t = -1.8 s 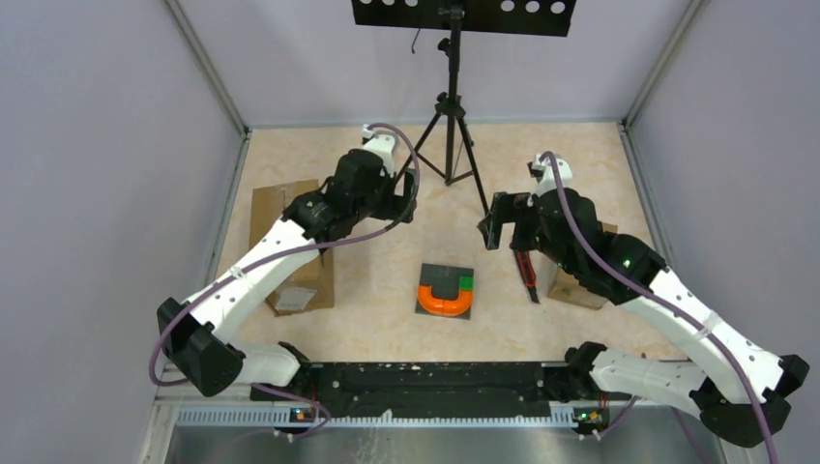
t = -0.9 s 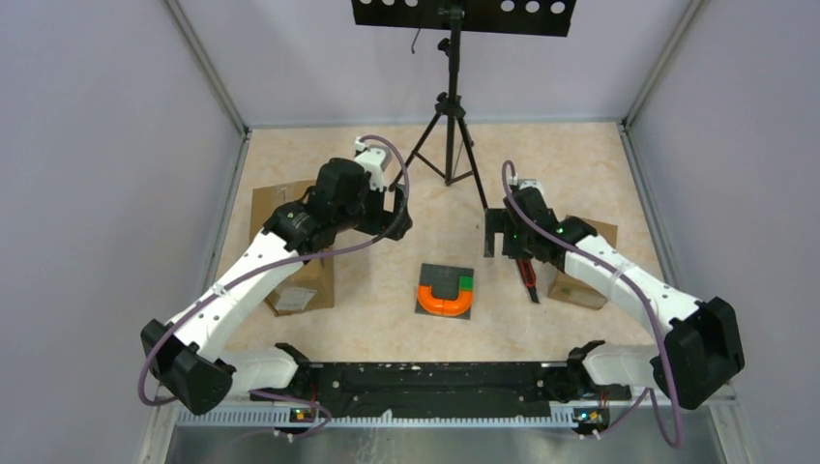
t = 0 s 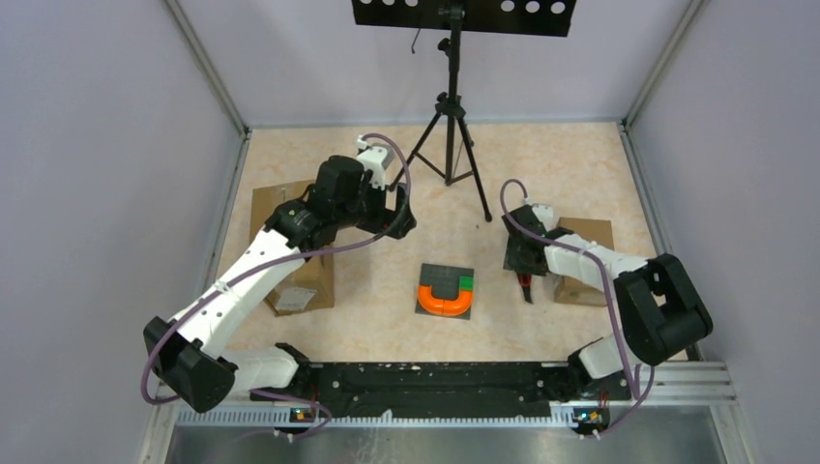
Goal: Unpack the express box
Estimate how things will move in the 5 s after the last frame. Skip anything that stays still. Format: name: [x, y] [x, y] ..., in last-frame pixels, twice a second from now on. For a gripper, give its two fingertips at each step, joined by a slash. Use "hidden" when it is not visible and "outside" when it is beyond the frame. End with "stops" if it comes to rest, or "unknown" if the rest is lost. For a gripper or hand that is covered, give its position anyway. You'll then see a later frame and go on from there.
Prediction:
red utility knife: [524, 272] [484, 252] [451, 239] [436, 241] [433, 240] [434, 238] [433, 234] [441, 213] [450, 187] stops
robot's left gripper: [380, 211]/[414, 221] [399, 221]/[426, 220] [421, 219]/[440, 213] [426, 219]/[438, 215] [438, 211]/[440, 210] [443, 210]/[443, 211] [443, 211]/[443, 212] [422, 187]/[421, 192] [434, 203]/[431, 209] [446, 208]/[446, 208] [446, 212]/[446, 213]
robot's right gripper: [514, 266]/[530, 268] [502, 256]/[510, 257] [438, 240]/[446, 239] [431, 241]/[439, 239] [416, 243]/[444, 237] [421, 235]/[440, 224] [421, 235]/[424, 233] [443, 203]/[446, 202] [441, 175]/[443, 176] [437, 182]/[439, 182] [433, 182]/[443, 183]

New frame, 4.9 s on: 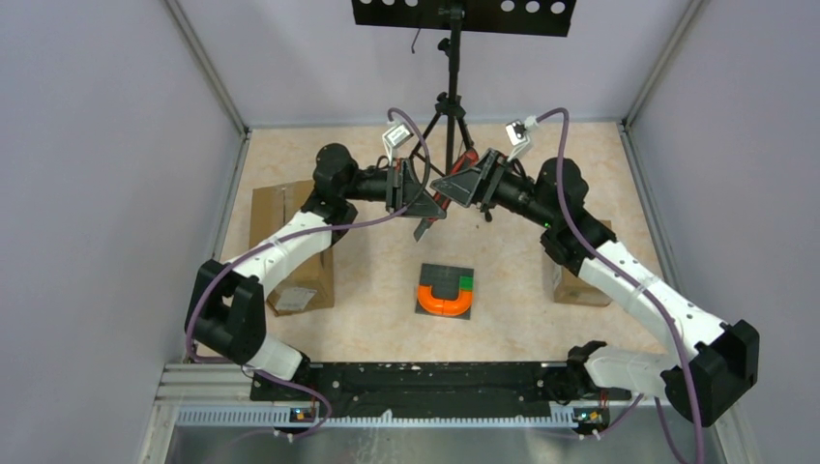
red utility knife: [447, 192] [446, 196] [452, 201] [464, 211] [476, 220] [474, 228] [459, 229] [431, 217] [411, 198] [420, 192] [434, 182]
large taped cardboard box: [292, 246] [292, 246] [292, 246] [292, 246] [292, 246] [326, 255] [369, 265] [393, 270] [416, 277] stops
gray plate with orange arch: [445, 291] [445, 291] [445, 291] [445, 291] [445, 291] [445, 291] [445, 291] [455, 288] [475, 282] stops
robot's left gripper: [447, 212]/[446, 212] [447, 217]/[447, 217] [442, 203]/[446, 205] [293, 194]/[324, 174] [226, 248]/[250, 216] [293, 259]/[301, 229] [332, 264]/[347, 239] [361, 283]/[385, 271] [389, 297]/[409, 286] [346, 266]/[378, 258] [325, 237]/[355, 226]
robot's right gripper: [433, 182]/[444, 183] [435, 181]/[441, 181] [444, 187]/[447, 187] [467, 202]/[471, 201] [472, 206]/[476, 205] [470, 216]/[473, 216] [452, 226]/[456, 225] [420, 206]/[424, 205] [402, 199]/[407, 197] [412, 195]/[416, 193] [430, 164]/[436, 162]

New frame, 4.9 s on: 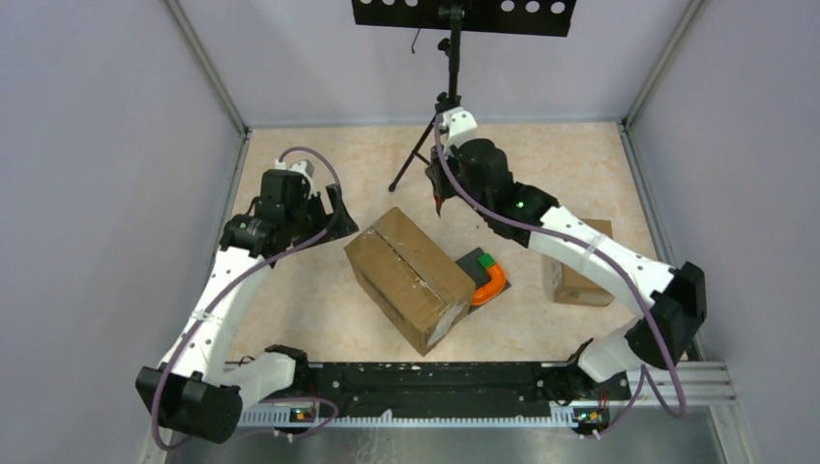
red utility knife: [437, 182] [416, 186] [396, 191] [385, 200] [379, 206] [380, 210] [380, 214] [380, 215] [379, 215] [380, 217] [382, 221]
robot's left gripper: [324, 238]/[356, 227] [348, 238]/[370, 228] [352, 246]/[369, 237] [356, 245]/[369, 239] stops
robot's right gripper: [429, 169]/[434, 167] [407, 171]/[412, 168] [383, 178]/[388, 175] [372, 189]/[377, 185] [368, 194]/[372, 191] [368, 197]/[372, 194] [367, 204]/[371, 201] [366, 204]/[370, 200] [366, 203]/[371, 200] [366, 206]/[370, 202] [370, 214]/[374, 209]

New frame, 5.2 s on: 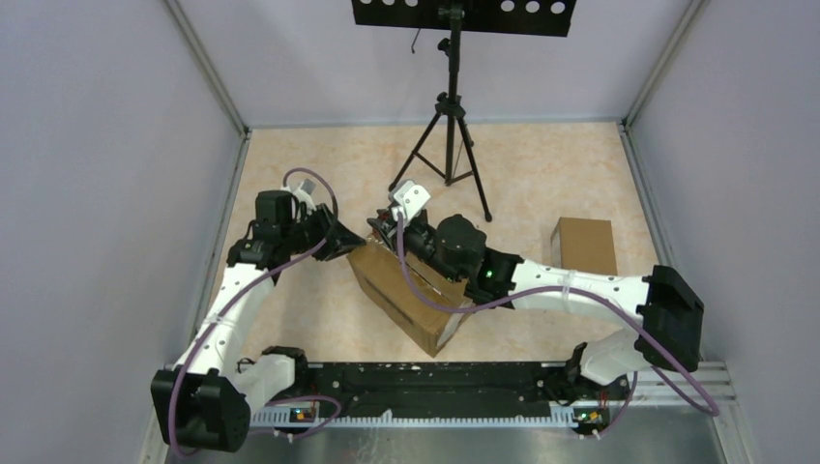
large taped cardboard box: [414, 282] [414, 282] [413, 282] [402, 276] [394, 272] [394, 272] [394, 272] [395, 272] [400, 273] [392, 264] [387, 260]
robot's left gripper: [359, 244]/[363, 241] [358, 242]/[361, 240] [356, 238]/[356, 237] [337, 213]/[339, 211] [355, 223]/[362, 213] [349, 224]/[356, 213] [348, 224]/[355, 214] [348, 223]/[355, 214] [347, 223]/[354, 214] [326, 189]/[339, 177] [358, 206]/[368, 190]

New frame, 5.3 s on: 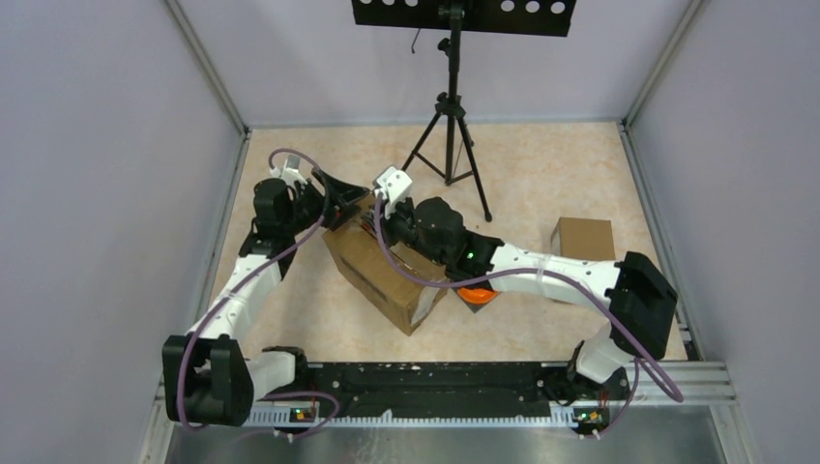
red utility knife: [373, 220] [378, 224] [386, 228] [396, 233] [406, 237] [415, 241] [422, 243] [421, 240] [408, 231] stops
large taped cardboard box: [387, 260] [387, 260] [387, 260] [387, 259] [388, 257] [389, 256] [391, 256] [387, 252] [378, 245] stops
robot's left gripper: [360, 205]/[369, 190] [353, 210]/[363, 194] [351, 209]/[361, 193] [350, 208]/[360, 192] [350, 209]/[360, 192] [350, 209]/[360, 192] [351, 210]/[362, 193] [350, 205]/[363, 188] [346, 182]/[365, 164] [380, 204]/[394, 186] [380, 210]/[395, 194]
robot's right gripper: [363, 212]/[367, 208] [366, 214]/[370, 210] [377, 219]/[381, 216] [388, 221]/[392, 217] [396, 224]/[400, 220] [408, 229]/[413, 225] [417, 229]/[421, 226] [418, 226]/[423, 223] [400, 219]/[405, 216] [397, 218]/[402, 215] [403, 223]/[408, 220]

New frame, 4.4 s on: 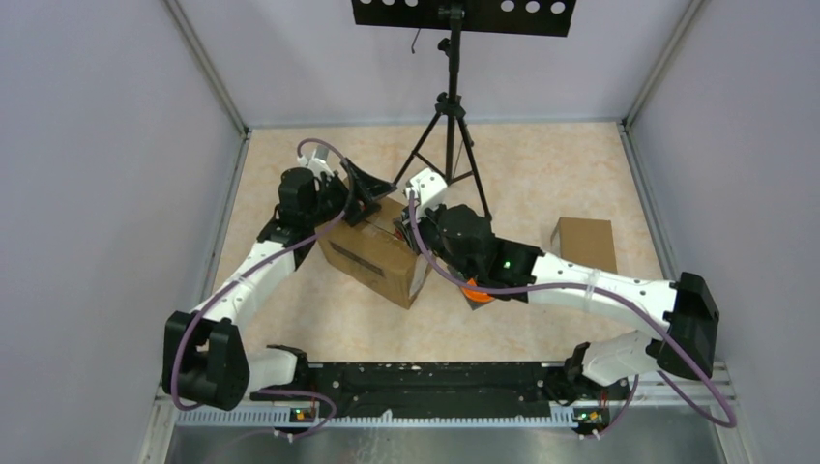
robot's left gripper: [380, 204]/[395, 186] [379, 209]/[394, 192] [382, 205]/[396, 192] [379, 205]/[392, 193] [352, 196]/[372, 183] [350, 200]/[369, 188] [350, 201]/[368, 189] [349, 202]/[367, 189] [346, 201]/[364, 188] [345, 201]/[363, 187] [340, 197]/[358, 184]

